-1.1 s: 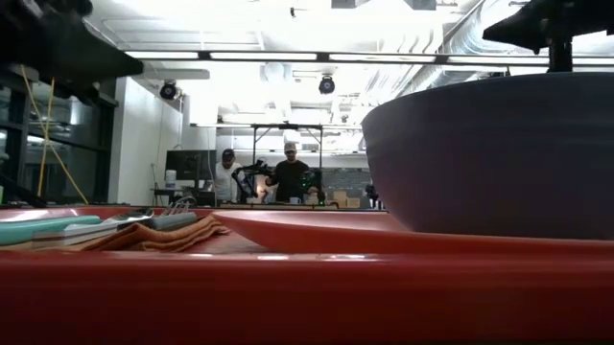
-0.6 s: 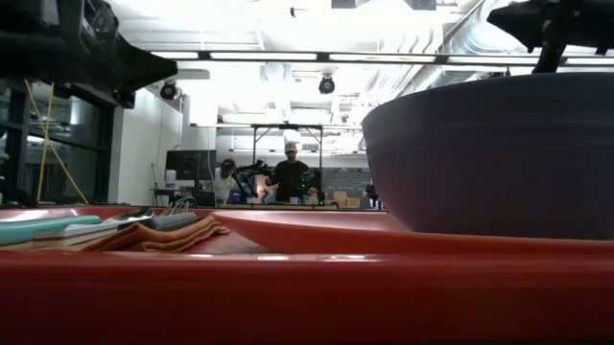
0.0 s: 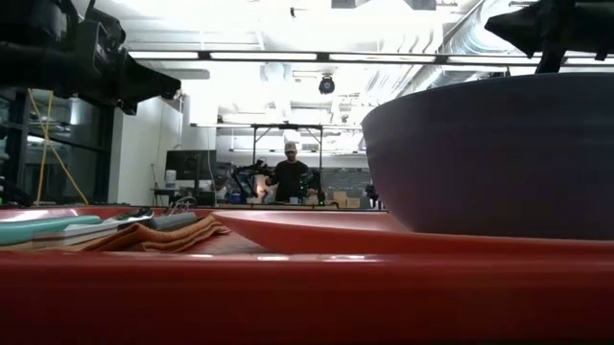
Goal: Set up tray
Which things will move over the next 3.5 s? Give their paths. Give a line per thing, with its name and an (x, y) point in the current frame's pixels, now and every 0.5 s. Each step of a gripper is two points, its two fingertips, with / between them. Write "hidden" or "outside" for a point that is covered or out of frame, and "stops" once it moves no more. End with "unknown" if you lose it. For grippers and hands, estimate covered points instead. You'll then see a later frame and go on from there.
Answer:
robot's left gripper: (181, 84)/(181, 83) (181, 82)/(181, 80) (181, 82)/(180, 81) (172, 36)/(168, 35) (158, 38)/(152, 39) (157, 60)/(151, 62) (162, 64)/(157, 65) (162, 66)/(157, 67)
robot's right gripper: (487, 20)/(487, 20) (469, 32)/(469, 32) (459, 66)/(459, 66) (475, 20)/(475, 20) (480, 45)/(480, 45) (483, 80)/(483, 80) (475, 76)/(475, 76) (475, 76)/(475, 76)

